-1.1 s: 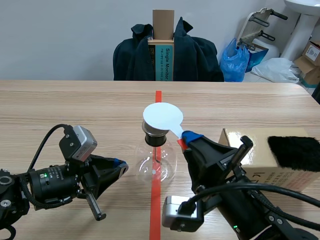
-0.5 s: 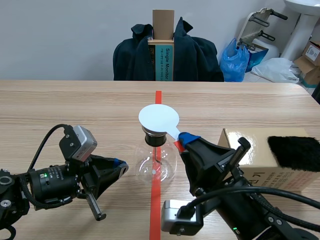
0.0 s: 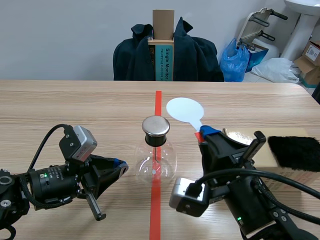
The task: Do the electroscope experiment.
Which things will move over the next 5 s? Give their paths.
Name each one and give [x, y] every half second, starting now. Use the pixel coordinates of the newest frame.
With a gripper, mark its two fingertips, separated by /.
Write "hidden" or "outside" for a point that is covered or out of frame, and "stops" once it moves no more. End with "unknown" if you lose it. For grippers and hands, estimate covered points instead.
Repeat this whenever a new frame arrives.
white round paddle with red-taped handle: [187, 116] [213, 113] [185, 117] [162, 125] [162, 125] [194, 116] [232, 119] [262, 145] [262, 152] [261, 156] [260, 158]
robot's left gripper: [126, 166]/[126, 166] [126, 166]/[126, 166] [126, 166]/[126, 166] [126, 166]/[126, 166] [126, 166]/[126, 166] [126, 166]/[126, 166] [126, 166]/[126, 166] [126, 167]/[126, 167] [93, 164]/[93, 164] [48, 150]/[60, 196] [45, 155]/[62, 218]
robot's right gripper: [204, 129]/[204, 129] [225, 126]/[226, 126] [200, 130]/[200, 130] [181, 138]/[182, 137] [181, 138]/[182, 137] [212, 128]/[212, 127] [244, 126]/[244, 125] [283, 165]/[283, 165] [276, 168]/[277, 168] [272, 173]/[278, 166] [289, 219]/outside

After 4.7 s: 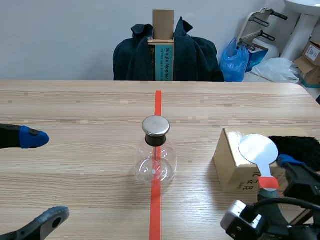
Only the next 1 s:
robot's left gripper: [45, 144]/[64, 205] [45, 155]/[62, 217] [45, 155]/[62, 217]
robot's right gripper: [266, 183]/[289, 157] outside outside

